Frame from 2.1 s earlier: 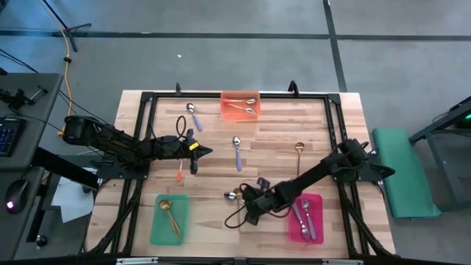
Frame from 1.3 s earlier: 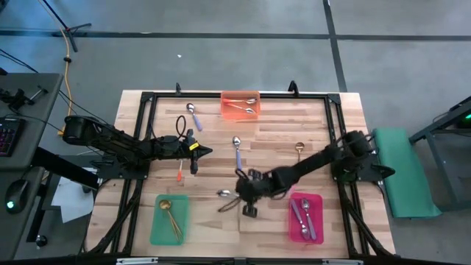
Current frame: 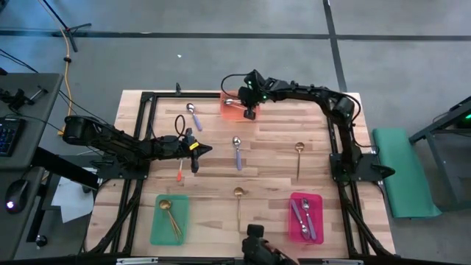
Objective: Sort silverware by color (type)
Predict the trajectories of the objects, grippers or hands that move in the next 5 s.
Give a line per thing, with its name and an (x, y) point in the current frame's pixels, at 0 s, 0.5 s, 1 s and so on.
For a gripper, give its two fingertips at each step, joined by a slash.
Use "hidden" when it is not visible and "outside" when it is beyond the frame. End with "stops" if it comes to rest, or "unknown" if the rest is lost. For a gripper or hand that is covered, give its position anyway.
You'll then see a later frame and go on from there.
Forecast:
robot's left gripper: (212, 148)/(212, 148) (212, 148)/(212, 148) (212, 148)/(212, 148) (212, 148)/(212, 148) (212, 148)/(212, 148) (215, 147)/(215, 147) (214, 146)/(215, 146) (212, 140)/(213, 142) stops
robot's right gripper: (241, 104)/(241, 104) (242, 104)/(243, 102) (237, 96)/(237, 96) (234, 107)/(234, 107) (248, 115)/(248, 115) (254, 118)/(254, 118) (254, 117)/(254, 117) (251, 120)/(251, 120) (242, 128)/(243, 125) (242, 142)/(245, 137) (238, 149)/(244, 143)

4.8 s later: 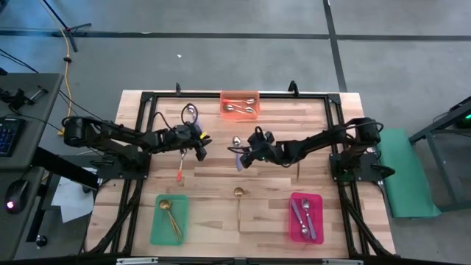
purple-handled spoon: (238, 153) (238, 153) (244, 155) (250, 157) (253, 159) (252, 162) (251, 163) (251, 163) (251, 162) (252, 161) (255, 160)
robot's right gripper: (241, 147)/(247, 141) (235, 150)/(241, 145) (239, 147)/(242, 144) (242, 145)/(242, 145) (260, 152)/(260, 152) (244, 163)/(247, 158) (246, 161)/(247, 158) (252, 157)/(252, 157) (253, 158)/(254, 157) (249, 155)/(252, 153) (254, 156)/(256, 154)

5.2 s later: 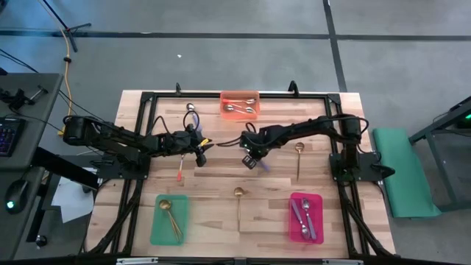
purple-handled spoon: (256, 160) (255, 163) (254, 166) (253, 167) (252, 167) (260, 172) (269, 178) (282, 191) (295, 203) (303, 212) (303, 214)
robot's left gripper: (212, 141)/(214, 144) (212, 141)/(214, 144) (212, 142)/(213, 145) (212, 142)/(213, 145) (212, 143)/(214, 147) (212, 143)/(214, 147) (212, 143)/(214, 147) (213, 143)/(214, 147) (213, 144)/(214, 148) (213, 147)/(214, 151) (217, 159)/(217, 162)
robot's right gripper: (256, 155)/(257, 154) (255, 150)/(255, 149) (251, 154)/(251, 154) (247, 167)/(250, 163) (245, 163)/(246, 161) (245, 163)/(245, 163) (263, 178)/(263, 178) (299, 204)/(299, 204) (300, 207)/(300, 207) (303, 205)/(308, 202) (261, 193)/(261, 192)

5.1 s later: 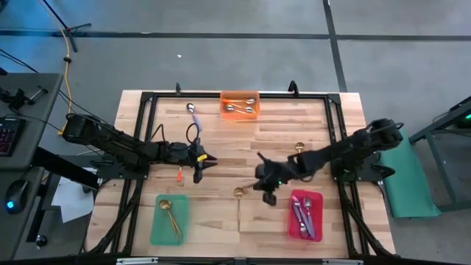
gold spoon: (238, 208) (238, 208) (239, 209) (239, 210) (239, 211) (239, 212) (239, 202) (240, 194) (241, 189) stops
robot's left gripper: (217, 160)/(217, 164) (217, 160)/(217, 164) (216, 161)/(217, 164) (216, 161)/(217, 165) (216, 164)/(216, 168) (216, 165)/(216, 169) (215, 168)/(216, 172) (225, 180)/(225, 184) (235, 176)/(236, 183) (237, 176)/(237, 182) (237, 180)/(237, 181)
robot's right gripper: (254, 189)/(254, 189) (245, 187)/(246, 181) (238, 196)/(238, 191) (242, 194)/(242, 192) (244, 198)/(245, 196) (243, 195)/(243, 195) (238, 183)/(238, 183) (235, 173)/(235, 173) (234, 175)/(234, 175) stops

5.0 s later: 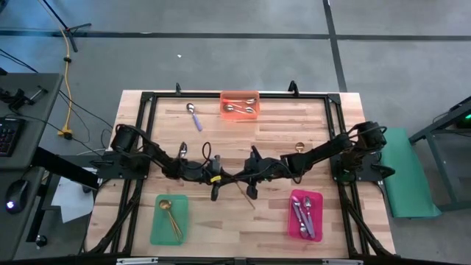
gold spoon: (243, 191) (222, 199) (190, 212) (174, 216) (172, 218) (172, 219) stops
robot's left gripper: (237, 180)/(237, 181) (221, 184)/(221, 185) (189, 194)/(189, 194) (173, 196)/(173, 197) (168, 202)/(168, 203) (168, 203)/(169, 207) (174, 194)/(174, 197) (203, 189)/(202, 189) (205, 174)/(205, 174) (201, 163)/(201, 163) (194, 155)/(194, 155)
robot's right gripper: (234, 177)/(234, 176) (239, 165)/(240, 162) (243, 164)/(243, 164) (247, 165)/(247, 165) (247, 165)/(247, 165) (247, 165)/(247, 165) (247, 165)/(247, 165) (245, 163)/(245, 163) (243, 159)/(243, 159) (243, 156)/(243, 156) (242, 151)/(242, 151)

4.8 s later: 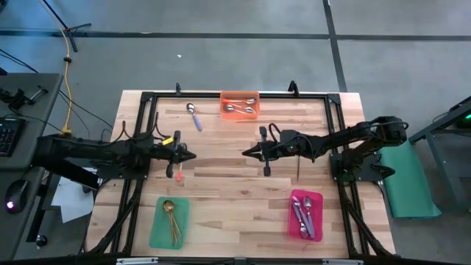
gold spoon: (299, 160) (299, 160) (299, 160) (299, 160) (299, 160) (299, 160) (299, 160) (299, 159) (294, 156) (271, 147) (257, 143)
robot's left gripper: (196, 157)/(196, 157) (192, 153)/(192, 153) (192, 153)/(192, 153) (192, 153)/(192, 154) (192, 153)/(192, 154) (192, 153)/(192, 154) (192, 153)/(192, 153) (192, 153)/(192, 153) (192, 154)/(192, 154) (194, 164)/(193, 166) (200, 151)/(199, 157)
robot's right gripper: (242, 154)/(242, 154) (242, 150)/(242, 150) (242, 148)/(242, 148) (242, 141)/(242, 141) (246, 131)/(246, 131) (257, 136)/(258, 135) (279, 148)/(286, 144) (296, 157)/(301, 156) (298, 154)/(298, 154) (267, 143)/(267, 143) (252, 141)/(252, 141)

